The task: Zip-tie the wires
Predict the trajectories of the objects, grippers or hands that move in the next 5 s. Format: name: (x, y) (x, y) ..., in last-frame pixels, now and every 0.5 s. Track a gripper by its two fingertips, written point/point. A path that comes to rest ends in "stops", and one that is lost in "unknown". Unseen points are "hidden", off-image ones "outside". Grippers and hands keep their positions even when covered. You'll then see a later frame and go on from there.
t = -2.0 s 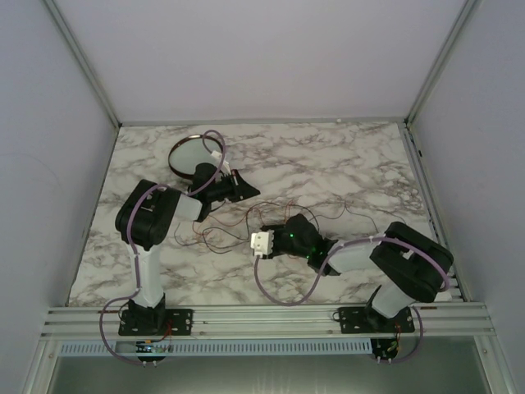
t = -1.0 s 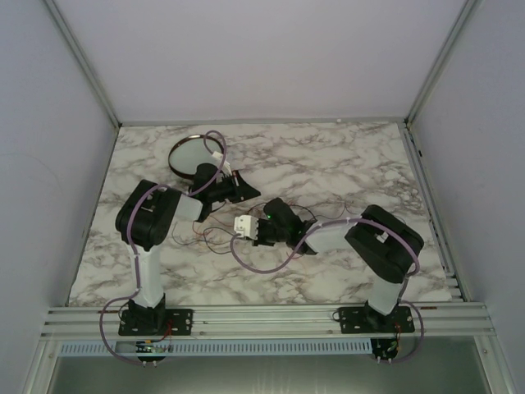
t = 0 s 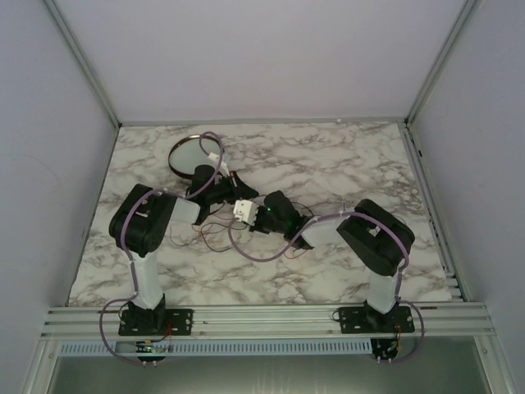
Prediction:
robot's right gripper: (249, 218)/(249, 217) (249, 211)/(249, 210) (250, 217)/(253, 210) (257, 228)/(262, 209) (262, 240)/(264, 227) (260, 243)/(259, 232) (257, 239)/(255, 232) (257, 238)/(255, 234) (261, 241)/(260, 237) (257, 240)/(256, 237) (256, 240)/(256, 237)

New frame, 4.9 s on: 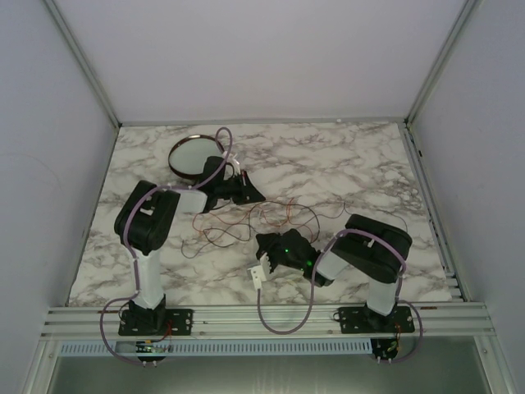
robot's right gripper: (256, 240)/(255, 237) (259, 240)/(258, 237) (265, 245)/(265, 241) (260, 243)/(259, 237) (259, 243)/(259, 240) (257, 244)/(256, 242) (253, 244)/(252, 241) (247, 240)/(247, 239) (247, 241)/(246, 237) (249, 263)/(247, 255) (242, 260)/(240, 253)

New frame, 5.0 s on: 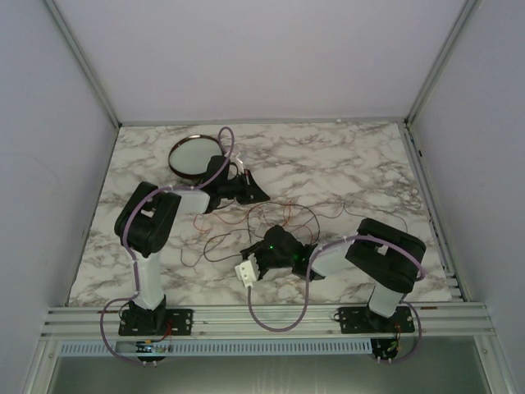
robot's right gripper: (242, 260)/(240, 253) (241, 259)/(239, 251) (241, 261)/(239, 253) (238, 247)/(236, 238) (239, 243)/(238, 233) (250, 245)/(249, 240) (259, 246)/(258, 241) (261, 245)/(260, 240) (259, 245)/(258, 240) (255, 244)/(253, 241) (254, 243)/(254, 243)

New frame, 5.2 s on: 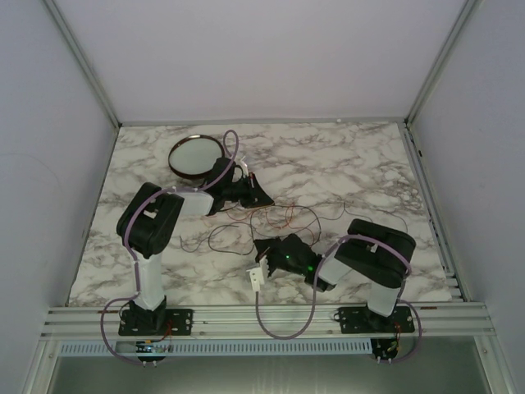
robot's right gripper: (253, 242)/(253, 242) (254, 239)/(254, 238) (259, 230)/(259, 229) (265, 226)/(265, 226) (268, 226)/(268, 226) (266, 226)/(267, 226) (269, 220)/(269, 220) stops

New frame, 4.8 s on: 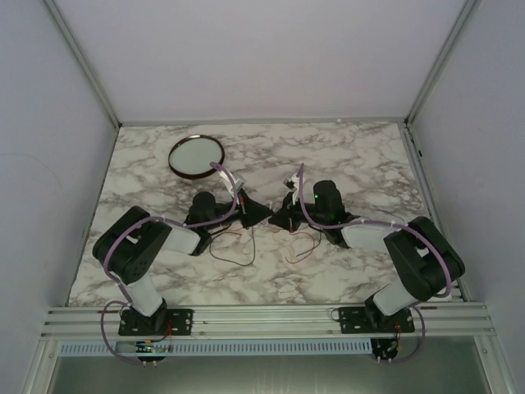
robot's right gripper: (268, 220)/(269, 219) (268, 220)/(269, 220) (270, 221)/(270, 221) (270, 221)/(270, 220) (269, 221)/(273, 215) (276, 224)/(280, 217) (274, 219)/(276, 215) (272, 216)/(273, 214) (272, 214)/(272, 213) (275, 217)/(275, 216) (278, 219)/(278, 219)

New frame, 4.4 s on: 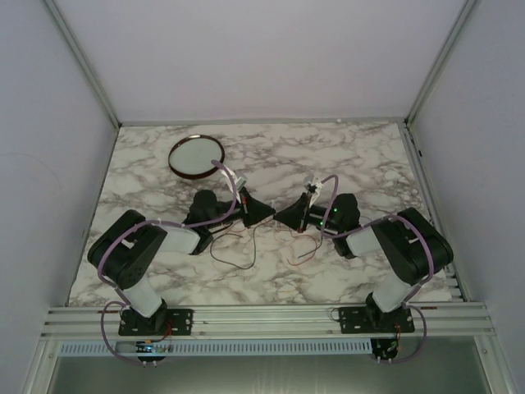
robot's right gripper: (273, 215)/(274, 215) (278, 219)/(278, 219) (277, 222)/(278, 222) (277, 222)/(277, 222) (277, 225)/(277, 224) (279, 232)/(279, 232) (279, 234)/(279, 234) (279, 235)/(279, 235) (279, 234)/(279, 233) (279, 231)/(279, 230) (280, 235)/(280, 235)

